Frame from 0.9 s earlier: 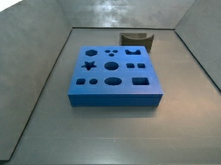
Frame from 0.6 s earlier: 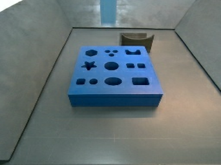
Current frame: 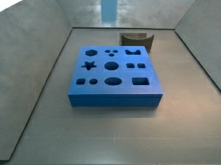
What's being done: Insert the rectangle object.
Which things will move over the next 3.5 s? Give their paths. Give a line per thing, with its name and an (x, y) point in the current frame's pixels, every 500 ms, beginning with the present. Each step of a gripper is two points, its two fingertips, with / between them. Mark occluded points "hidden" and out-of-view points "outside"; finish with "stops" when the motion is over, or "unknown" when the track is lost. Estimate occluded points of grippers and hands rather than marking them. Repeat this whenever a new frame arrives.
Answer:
light blue rectangular block: (109, 3) hidden (118, 2) (124, 19) (129, 37) (134, 46) (138, 56) (143, 65)
white robot gripper: outside outside outside outside (136, 38)/(125, 34) (140, 48)/(131, 42) (143, 58)/(137, 51) (146, 68)/(144, 60)

